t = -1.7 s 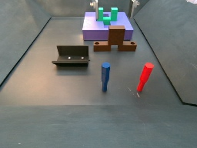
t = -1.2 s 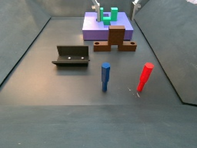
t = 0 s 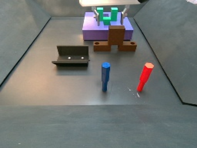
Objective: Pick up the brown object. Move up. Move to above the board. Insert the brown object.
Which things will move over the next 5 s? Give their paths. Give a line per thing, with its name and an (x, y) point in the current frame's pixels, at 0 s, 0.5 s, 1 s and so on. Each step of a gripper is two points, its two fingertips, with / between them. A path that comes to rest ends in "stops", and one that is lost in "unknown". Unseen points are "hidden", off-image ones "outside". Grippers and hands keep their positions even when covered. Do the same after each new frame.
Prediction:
brown T-shaped block: (116, 40) (116, 40) (116, 40) (116, 40) (116, 40) (116, 39) (117, 38) (117, 38) (117, 31) hidden hidden
gripper: (98, 24)/(120, 24) (105, 24)/(127, 23) (106, 27)/(128, 26) (106, 32)/(127, 30) (106, 35)/(126, 34) (112, 34)/(121, 33) (111, 32)/(120, 31) (112, 32)/(121, 32) (112, 26)/(121, 26) outside outside

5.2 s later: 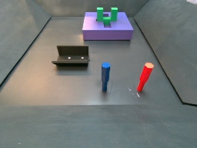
brown T-shaped block: hidden hidden hidden hidden hidden (109, 1) (108, 2) (107, 5) (106, 9) (106, 10) (106, 10)
gripper: outside outside outside outside outside outside outside outside outside stops

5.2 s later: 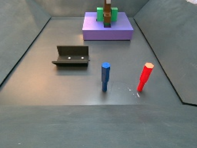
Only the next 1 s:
gripper: outside/(108, 2) (108, 4)/(109, 6) (108, 4)/(109, 6)

